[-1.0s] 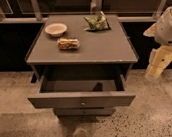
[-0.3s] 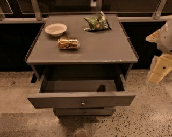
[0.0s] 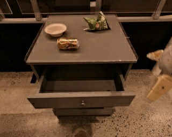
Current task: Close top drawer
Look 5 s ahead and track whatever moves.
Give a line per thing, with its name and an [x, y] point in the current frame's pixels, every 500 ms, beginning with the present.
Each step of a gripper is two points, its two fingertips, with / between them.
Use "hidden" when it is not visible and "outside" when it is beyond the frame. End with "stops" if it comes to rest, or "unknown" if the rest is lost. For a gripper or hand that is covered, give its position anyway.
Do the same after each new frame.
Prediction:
grey wooden drawer: [82, 89] [82, 89] [82, 89] [82, 89] [82, 89] [82, 89] [82, 89] [81, 85] [82, 82] [82, 80] [82, 77]
robot gripper with yellow fingers: [147, 56]/[149, 100] [140, 81]/[136, 115] [126, 101]/[122, 116] [124, 106]/[124, 110] [123, 106]/[124, 109] [123, 104]/[123, 107] [122, 102]/[122, 104] [119, 97]/[119, 99] [119, 96]/[119, 98] [113, 89]/[114, 91] [109, 85]/[109, 87]

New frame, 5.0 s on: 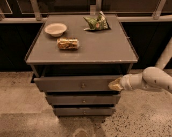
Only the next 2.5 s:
robot gripper with yellow fingers: [109, 85]/[109, 87] [107, 83]/[108, 85] [107, 82]/[107, 85] [115, 92]/[116, 94] [118, 96]/[118, 98] [118, 96]/[119, 99]

